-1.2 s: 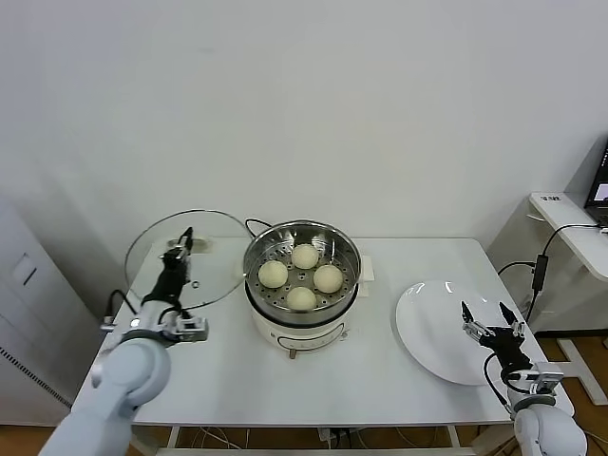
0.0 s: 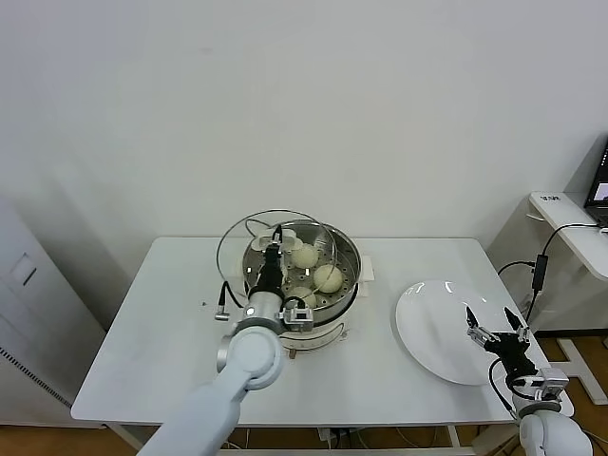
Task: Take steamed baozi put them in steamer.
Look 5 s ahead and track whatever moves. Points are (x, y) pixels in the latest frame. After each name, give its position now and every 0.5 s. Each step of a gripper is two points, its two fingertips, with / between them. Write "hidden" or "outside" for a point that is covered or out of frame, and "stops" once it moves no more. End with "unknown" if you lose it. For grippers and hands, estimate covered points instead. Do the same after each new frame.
glass lid with white handle: (276, 256) (295, 255) (301, 258) (302, 261) stops
robot's left gripper: (276, 226)/(276, 227) (298, 227)/(298, 229) (303, 231)/(303, 233) (304, 234)/(304, 235) (303, 237)/(303, 239) (295, 234)/(297, 245) (282, 221)/(307, 251) (192, 234)/(230, 246) (152, 281)/(188, 284) (145, 299)/(181, 300) (147, 301)/(182, 302)
robot's right gripper: (505, 309)/(469, 307) (505, 311)/(469, 308) (507, 313)/(470, 310) (508, 314)/(472, 311) (510, 315)/(473, 312) (511, 315)/(474, 312) (506, 308)/(469, 306) (505, 306)/(468, 302) (499, 306)/(463, 304) (491, 308)/(455, 305) (489, 310)/(454, 307)

